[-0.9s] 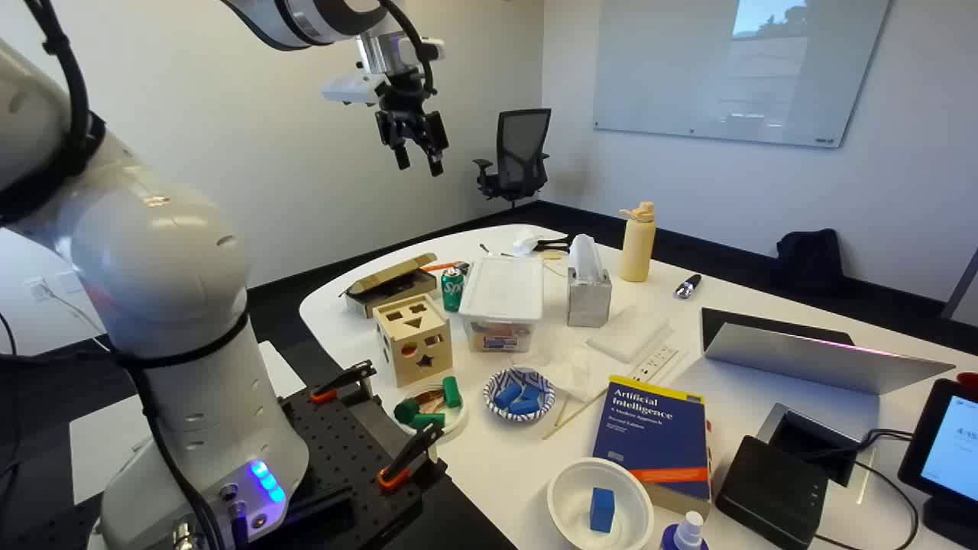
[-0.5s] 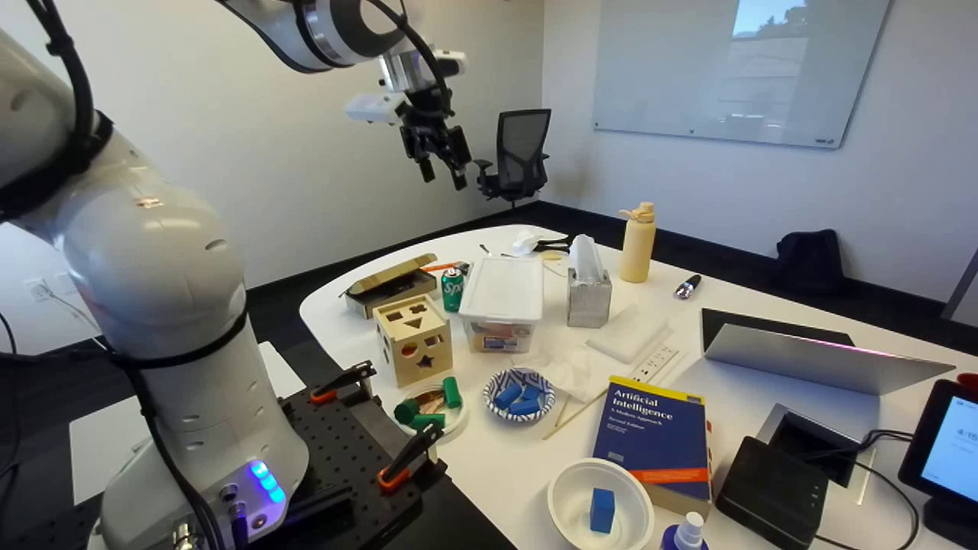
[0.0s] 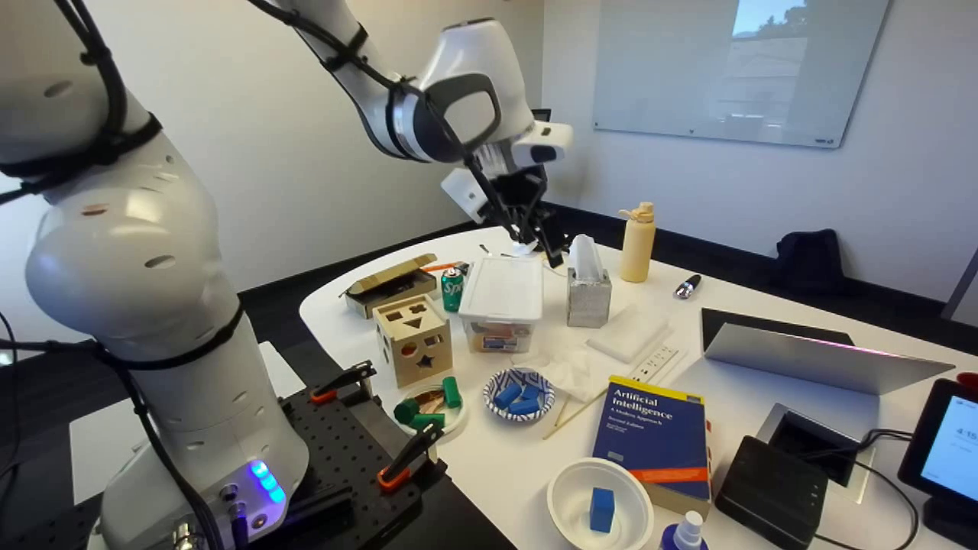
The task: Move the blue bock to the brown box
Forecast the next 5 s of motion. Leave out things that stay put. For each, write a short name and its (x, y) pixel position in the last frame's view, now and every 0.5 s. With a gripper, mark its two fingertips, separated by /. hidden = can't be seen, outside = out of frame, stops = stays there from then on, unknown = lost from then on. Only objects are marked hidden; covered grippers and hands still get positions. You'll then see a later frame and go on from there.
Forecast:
blue block: (602, 510) (602, 510) (602, 510) (602, 510) (602, 510) (602, 510) (602, 510) (603, 506) (594, 467) (559, 402) (484, 328)
gripper: (556, 261)/(530, 241) (631, 362)/(614, 326) (612, 459)/(614, 417) (576, 505)/(588, 460) (575, 524)/(585, 472) (585, 525)/(592, 471) (600, 529)/(603, 483) (611, 520)/(612, 499) (613, 473)/(609, 455) (573, 402)/(566, 390) (496, 327)/(489, 320)

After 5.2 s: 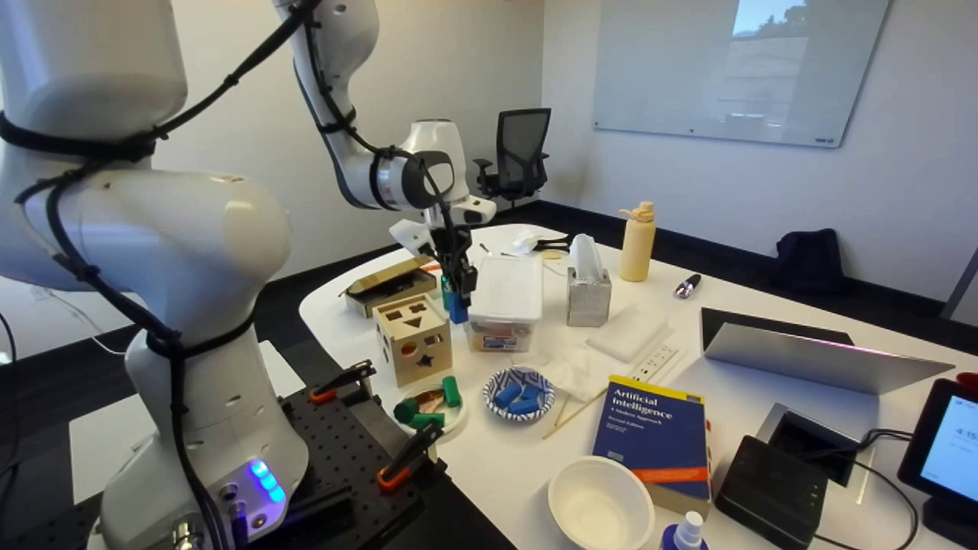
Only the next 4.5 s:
blue block: (457, 307) (407, 288) (399, 292) (394, 301) (394, 304) (393, 306) (391, 307) (393, 308) (396, 310) hidden
gripper: (468, 306)/(461, 300) (416, 284)/(409, 279) (408, 289)/(402, 284) (401, 299)/(396, 293) (403, 302)/(398, 297) (402, 303)/(397, 297) (399, 303)/(393, 298) (402, 303)/(397, 297) (404, 307)/(398, 302) (407, 308)/(394, 295)

